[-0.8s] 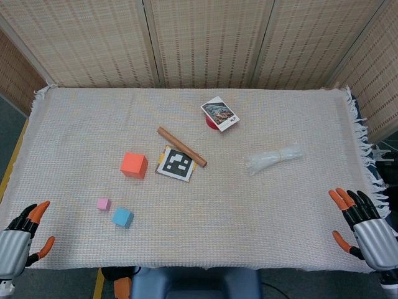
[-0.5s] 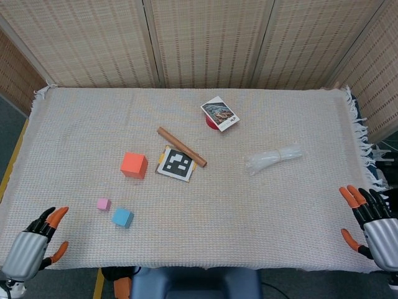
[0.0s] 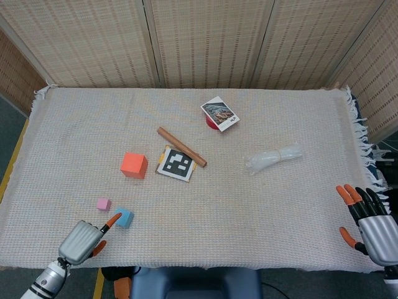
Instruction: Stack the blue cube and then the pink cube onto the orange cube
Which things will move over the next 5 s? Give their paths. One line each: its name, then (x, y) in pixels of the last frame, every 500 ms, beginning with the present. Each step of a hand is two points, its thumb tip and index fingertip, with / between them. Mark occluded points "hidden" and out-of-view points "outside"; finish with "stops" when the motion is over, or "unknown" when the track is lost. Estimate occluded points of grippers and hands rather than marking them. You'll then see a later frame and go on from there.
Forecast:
blue cube: (123, 218) (124, 219) (122, 217) (117, 200) (123, 175) (133, 161) stops
left robot hand: (104, 242)/(121, 214) (111, 232)/(123, 210) (113, 224)/(122, 206) (108, 209)/(115, 189) (114, 184)/(120, 163) (126, 169)/(132, 150) (127, 167)/(134, 149) (127, 167)/(135, 149) (126, 166)/(134, 148) (125, 167)/(136, 145) (117, 189)/(128, 162)

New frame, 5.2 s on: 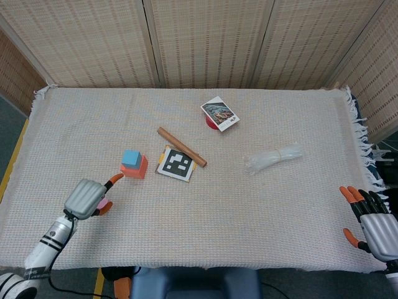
pink cube: (104, 204) (104, 204) (104, 204) (103, 204) (99, 200) (105, 175) (125, 157) (129, 154) stops
left robot hand: (111, 203)/(123, 175) (99, 226)/(106, 198) (99, 216)/(104, 197) (101, 211)/(105, 197) (98, 206)/(101, 193) (103, 181)/(106, 167) (124, 164)/(126, 150) (128, 161)/(131, 147) (127, 162)/(130, 147) (123, 166)/(129, 143) (103, 184)/(108, 155)
right robot hand: (345, 230)/(341, 188) (339, 234)/(332, 192) (338, 235)/(330, 193) (338, 235)/(331, 192) (338, 235)/(331, 193) (338, 234)/(331, 191) (340, 231)/(334, 190) (343, 230)/(338, 189) (343, 230)/(338, 189) (343, 231)/(338, 189) (341, 234)/(335, 191)

